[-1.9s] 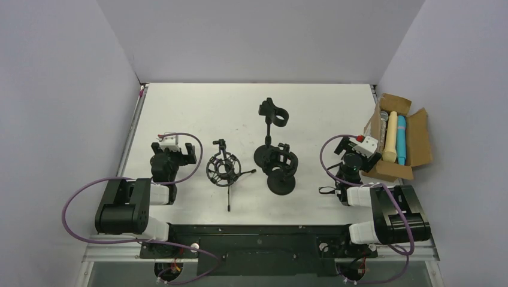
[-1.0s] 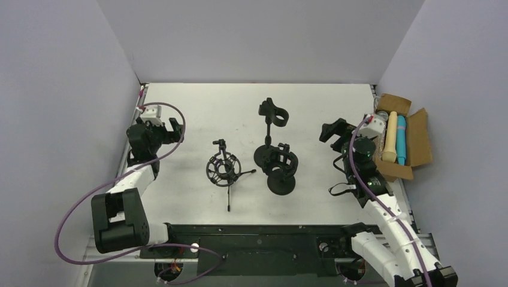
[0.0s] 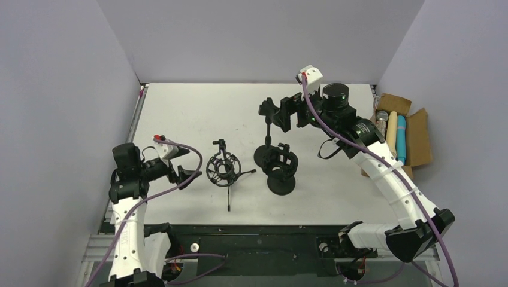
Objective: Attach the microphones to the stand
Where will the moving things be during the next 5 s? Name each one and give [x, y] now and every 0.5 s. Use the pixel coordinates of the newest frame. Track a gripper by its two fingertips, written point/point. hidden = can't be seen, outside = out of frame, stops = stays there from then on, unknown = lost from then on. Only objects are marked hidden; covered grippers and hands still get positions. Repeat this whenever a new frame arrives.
black round-base stand with clip holder: [270, 134] [272, 130] [275, 122] [276, 103] [276, 95] stops
black tripod stand with shock mount: [225, 170] [226, 170] [226, 168] [226, 170] [227, 171] [228, 169] [231, 165] [220, 126] [223, 97] [221, 101] [221, 101]
robot's left gripper: [191, 152]/[202, 172] [209, 161]/[221, 182] [216, 148]/[230, 167] [215, 152]/[229, 170] [217, 147]/[231, 163] [227, 152]/[232, 159] [234, 152]/[234, 152] [222, 114]/[223, 114] [226, 87]/[227, 87] [211, 96]/[222, 107] [197, 117]/[211, 125]
robot's right gripper: [272, 117]/[291, 106] [265, 118]/[279, 109] [268, 107]/[276, 102] [279, 75]/[287, 74] [280, 67]/[288, 66] [273, 70]/[292, 69] [286, 74]/[307, 73] [295, 90]/[316, 89] [291, 104]/[312, 102] [283, 130]/[303, 123] [283, 150]/[299, 142]

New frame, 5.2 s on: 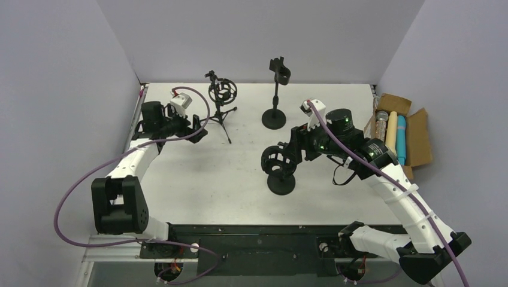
black round-base stand with shock mount: [280, 169] [283, 161] [308, 133] [317, 107] [317, 103] stops
open cardboard box: [396, 139] [396, 139] [396, 139] [396, 139] [396, 139] [396, 139] [396, 139] [396, 139] [380, 144] [354, 152] [300, 161]
turquoise microphone: [401, 140] [401, 140] [401, 140] [401, 140] hidden hidden [401, 140] [401, 140] [384, 144] [357, 152] [305, 162]
robot's left gripper: [192, 124]/[207, 132] [180, 126]/[199, 133] [180, 127]/[199, 134] [180, 129]/[200, 137] [179, 131]/[198, 138] [171, 127]/[192, 133] [173, 130]/[194, 136] [174, 133]/[194, 138] [173, 136]/[194, 141] stops
robot's right gripper: [283, 154]/[294, 148] [290, 147]/[292, 146] [315, 117]/[318, 117] [323, 91]/[326, 91] [318, 82]/[330, 84] [354, 72]/[376, 81] [363, 121]/[383, 133] [363, 131]/[373, 137] [361, 137]/[361, 137] [330, 157]/[330, 157] [284, 167]/[284, 167]

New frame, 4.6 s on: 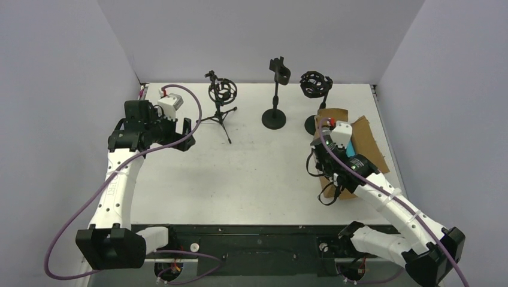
open cardboard box: [348, 155] [288, 162] [244, 168] [240, 169] [240, 169] [237, 170] [226, 173] [216, 176] [210, 178] stops
cream microphone: hidden hidden [241, 167] [237, 168] [237, 169] [234, 170] [224, 173] [214, 175] [208, 177] stops
turquoise microphone: [352, 155] [293, 164] [251, 169] [248, 167] [248, 166] [245, 167] [234, 169] [224, 172] [218, 173] stops
glitter microphone with silver head: hidden hidden [231, 166] [227, 169] [226, 169] [223, 170] [213, 174] [204, 178] [198, 180] stops
robot's left gripper: [175, 135]/[195, 142] [174, 135]/[195, 143] [172, 140]/[193, 149] [174, 140]/[194, 149] [195, 130]/[211, 140] [204, 137]/[216, 144] [212, 150]/[212, 150] [182, 149]/[201, 157] [175, 125]/[190, 135] [187, 133]/[193, 144] [196, 143]/[196, 143]
robot's right gripper: [323, 160]/[323, 160] [265, 164]/[265, 164] [222, 167]/[222, 167] [214, 165]/[227, 161] [264, 164]/[281, 163] [254, 169]/[262, 169] [253, 174]/[253, 174] [228, 178]/[228, 178] stops

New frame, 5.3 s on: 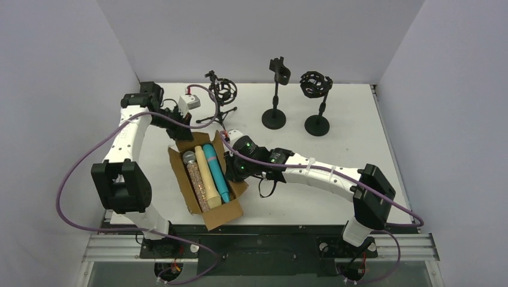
open cardboard box: [208, 178] [206, 174] [203, 170] stops
cream microphone: [206, 177] [204, 172] [202, 167] [201, 166] [200, 165] [200, 165] [205, 161] [240, 158] [259, 167] [246, 171] [243, 173]
turquoise microphone: [217, 172] [215, 167] [213, 163] [211, 161] [210, 161] [211, 159] stops
glitter microphone with silver head: [196, 180] [194, 175] [192, 170] stops
robot's left gripper: [194, 139]/[194, 139] [188, 126]/[188, 126] [186, 126]/[186, 126] [185, 127]/[185, 127] [186, 126]/[186, 126] stops
robot's right gripper: [225, 178]/[225, 178] [216, 165]/[226, 160] [209, 166]/[214, 162] [201, 182]/[208, 177] [195, 177]/[203, 172] [196, 179]/[202, 175] [200, 175]/[206, 172] [246, 163]/[253, 162] [252, 180]/[258, 180] [242, 178]/[248, 179] [240, 172]/[250, 173]

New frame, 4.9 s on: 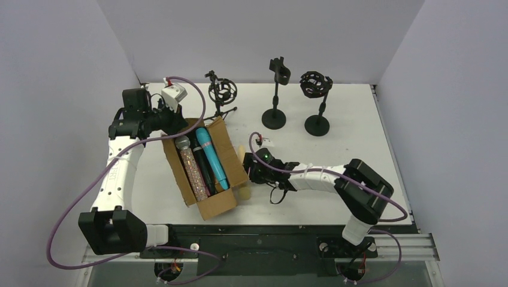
turquoise microphone: [213, 158] [213, 158] [214, 159] [214, 159] [214, 159] [212, 161] [207, 162] [218, 154] [267, 164] [260, 166] [253, 169]
robot's right gripper: [239, 175]/[249, 176] [236, 159]/[245, 157] [205, 168]/[215, 163] [203, 162]/[213, 157] [204, 158]/[214, 153] [205, 164]/[215, 160] [203, 165]/[207, 164] [213, 161]/[219, 159] [263, 168]/[269, 168] [256, 172]/[261, 171] [248, 171]/[259, 172]

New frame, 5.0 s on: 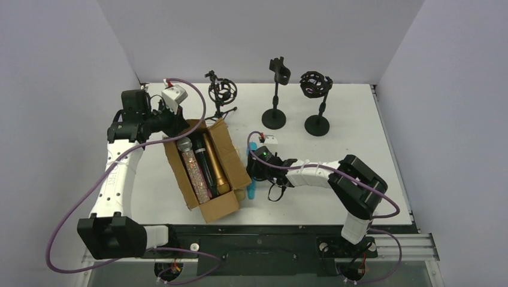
glitter microphone with silver head: [194, 169] [194, 170] [194, 170] [195, 170] [196, 170] [208, 167] [258, 157] [281, 170] [273, 170] [266, 169] [264, 170]
robot's right gripper: [248, 171]/[259, 172] [256, 148]/[266, 149] [205, 171]/[214, 167] [188, 176]/[198, 170] [187, 173]/[194, 169] [194, 169]/[201, 165] [253, 158]/[260, 157] [277, 170]/[283, 170] [266, 167]/[275, 168] [256, 152]/[264, 152] [206, 161]/[213, 157]

